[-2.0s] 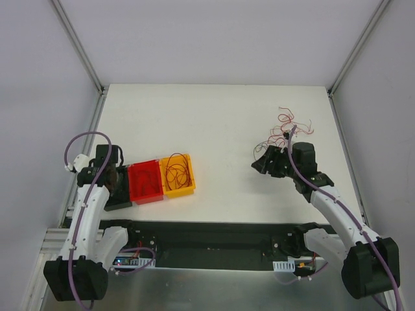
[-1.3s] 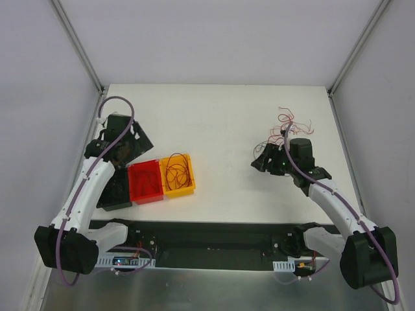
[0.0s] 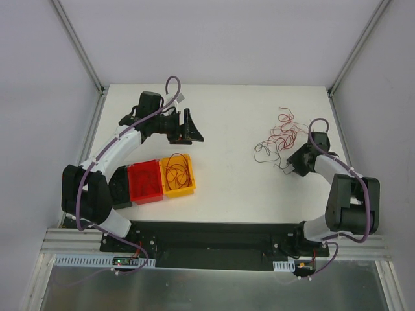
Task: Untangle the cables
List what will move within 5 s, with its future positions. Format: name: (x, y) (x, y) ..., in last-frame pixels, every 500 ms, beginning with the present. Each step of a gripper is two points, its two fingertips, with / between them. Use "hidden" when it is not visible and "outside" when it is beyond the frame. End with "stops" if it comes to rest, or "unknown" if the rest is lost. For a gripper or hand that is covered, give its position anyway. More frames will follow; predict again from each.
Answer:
thin black cable: (272, 157) (280, 165) (275, 172) (238, 178) (238, 177) (245, 176) (248, 176) (248, 180) (228, 176) (159, 148) (148, 164)
robot's left gripper: (193, 142)/(204, 138) (194, 142)/(204, 138) (194, 139)/(204, 137) (195, 141)/(206, 138) (211, 154)/(223, 157) (219, 167)/(233, 177) (238, 168)/(251, 177) (247, 178)/(249, 179) (232, 168)/(233, 168) (155, 136)/(156, 136) (142, 158)/(142, 158)
robot's right gripper: (288, 163)/(294, 169) (320, 128)/(320, 128) (278, 127)/(278, 127) (244, 170)/(244, 170) (240, 169)/(253, 172) (269, 155)/(285, 160) (279, 160)/(295, 166) (280, 161)/(294, 167) (280, 161)/(294, 168) (278, 161)/(292, 168) (277, 161)/(291, 168)

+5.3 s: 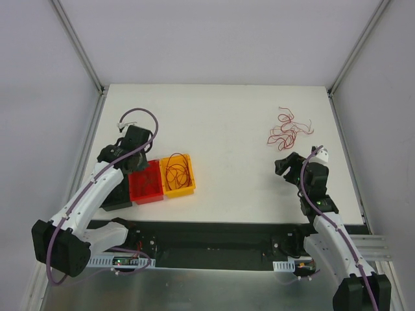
thin red cable: (292, 132) (292, 132) (292, 132) (292, 132) (292, 132) (292, 132) (292, 132) (292, 132) (291, 132) (298, 125) (301, 130)
thin red cable: (287, 135) (287, 135) (287, 135) (287, 135) (287, 135) (287, 135) (287, 135) (287, 135) (286, 135) (288, 136) (290, 146)
thick red cable: (284, 130) (284, 130) (284, 130) (284, 130) (284, 130) (284, 130) (284, 130) (284, 130) (284, 130) (293, 123) (296, 126)
robot's left gripper: (138, 166)/(139, 166) (139, 168)/(140, 168) (135, 181)/(135, 181) (133, 181)/(142, 176) (128, 160)/(151, 150) (182, 133)/(197, 129) (186, 140)/(199, 140) stops
robot's right gripper: (277, 161)/(291, 167) (277, 161)/(291, 167) (278, 160)/(292, 167) (278, 160)/(292, 167) (277, 162)/(291, 168) (277, 147)/(292, 155) (275, 139)/(282, 143) (279, 143)/(285, 146) (280, 143)/(281, 143) (311, 101)/(311, 101) (303, 120)/(303, 120)

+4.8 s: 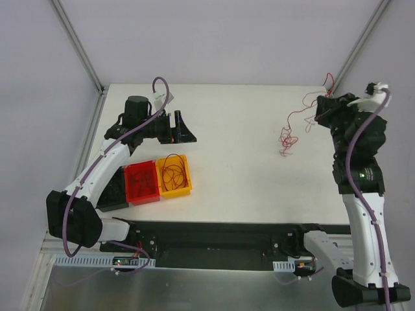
thin red cable: (303, 119) (296, 142) (282, 134) (267, 164) (268, 162) (267, 160) (270, 158) (270, 157) (267, 157) (300, 117) (304, 107)
thin red cable: (290, 137) (286, 156) (270, 153) (260, 165) (260, 163) (260, 162) (260, 162) (260, 162) (259, 161) (271, 148) (276, 147)
thick red cable: (301, 117) (287, 138) (273, 139) (258, 164) (258, 163) (258, 163) (258, 163) (258, 163) (257, 163) (272, 147) (277, 146)
robot's left gripper: (184, 139)/(197, 138) (184, 139)/(197, 138) (184, 139)/(197, 138) (185, 140)/(197, 139) (185, 140)/(198, 139) (186, 140)/(198, 139) (186, 141)/(198, 139) (186, 142)/(199, 140) (186, 142)/(199, 140) (186, 142)/(199, 140) (192, 144)/(205, 145)
robot's right gripper: (320, 96)/(320, 96) (322, 76)/(322, 76) (269, 138)/(269, 138) (255, 142)/(266, 147) (278, 156)/(292, 168) (280, 161)/(284, 164) (296, 132)/(296, 132) (289, 141)/(300, 157) (275, 142)/(275, 142) (319, 67)/(319, 67) (318, 62)/(318, 62)

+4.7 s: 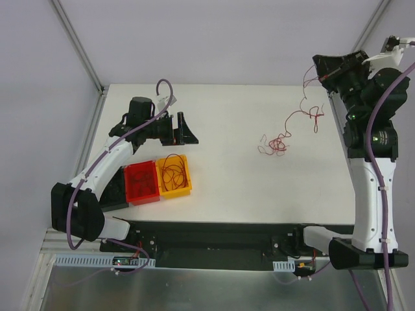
thin red cable: (309, 106) (302, 107) (295, 109) (312, 95) (306, 105) (261, 148) (236, 192) (241, 198) (242, 197) (243, 197) (215, 180)
thin red cable: (275, 144) (276, 148) (277, 151) (270, 148) (256, 142) (244, 136) stops
thick red cable: (276, 143) (277, 147) (277, 150) (271, 147) (252, 141) (236, 134) stops
robot's left gripper: (186, 142)/(199, 140) (215, 156)/(225, 165) (257, 142)/(269, 149) (270, 140)/(270, 140) (224, 121)/(231, 120) (202, 115)/(215, 114) (179, 155)/(194, 161) (207, 181)/(222, 191) (238, 191)/(249, 200) (244, 197)/(248, 200) (223, 185)/(224, 186)
robot's right gripper: (318, 56)/(318, 56) (310, 70)/(310, 70) (306, 69)/(306, 69) (327, 41)/(327, 41) (320, 49)/(320, 49) (241, 144)/(241, 144) (219, 182)/(225, 181) (245, 163)/(261, 164) (283, 163)/(296, 170) (280, 168)/(292, 174) (278, 168)/(291, 174)

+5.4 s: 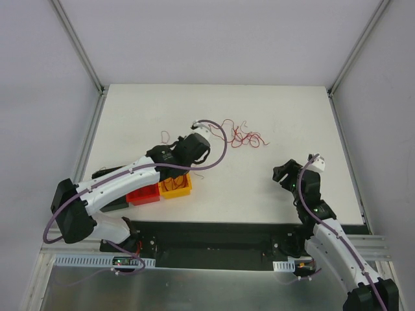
thin red cable: (180, 159) (170, 161) (174, 171) stops
thin red cable: (244, 136) (244, 136) (244, 136) (244, 136) (244, 136) (244, 136) (244, 136) (245, 136) (246, 134) (271, 76) (275, 72)
thick red cable: (235, 134) (235, 134) (235, 134) (235, 134) (235, 134) (235, 134) (235, 134) (235, 134) (236, 134) (263, 84) (274, 84)
robot's left gripper: (178, 155)/(178, 156) (166, 164)/(167, 165) (179, 181)/(179, 181) (182, 181)/(183, 181) (176, 178)/(187, 181) (175, 136)/(194, 143) (176, 131)/(194, 140) (173, 125)/(192, 135) (175, 126)/(193, 136) stops
robot's right gripper: (275, 168)/(288, 175) (274, 168)/(287, 175) (273, 168)/(285, 175) (272, 168)/(285, 175) (272, 169)/(284, 175) (261, 171)/(274, 175) (238, 139)/(248, 143) (241, 119)/(249, 124) (247, 120)/(247, 120) (281, 36)/(281, 36) (263, 81)/(263, 81)

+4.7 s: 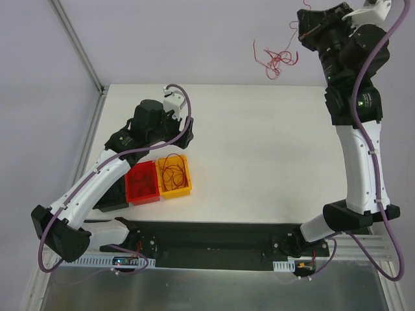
thin red cable: (283, 49) (272, 83) (258, 119) (229, 163) (226, 165) (224, 165) (224, 162) (205, 148) (182, 120) (184, 100) (204, 107)
thick red cable: (276, 60) (273, 95) (266, 131) (236, 168) (235, 171) (234, 172) (235, 169) (260, 151) (285, 138) (291, 137) (294, 143)
robot's left gripper: (175, 126)/(193, 136) (178, 127)/(196, 137) (203, 138)/(212, 148) (219, 147)/(225, 157) (224, 154)/(224, 154) (220, 151)/(220, 152) (219, 152)/(219, 153) (159, 136)/(160, 136) (139, 110)/(140, 110) (81, 77)/(82, 77) (171, 63)/(172, 64)
robot's right gripper: (299, 13)/(299, 13) (257, 98)/(257, 98) (247, 100)/(247, 100) (226, 142)/(226, 142) (219, 139)/(220, 140) (250, 145)/(263, 152) (243, 165)/(246, 166) (283, 136)/(283, 136) (309, 132)/(309, 132) (322, 135)/(322, 135) (305, 138)/(306, 138)

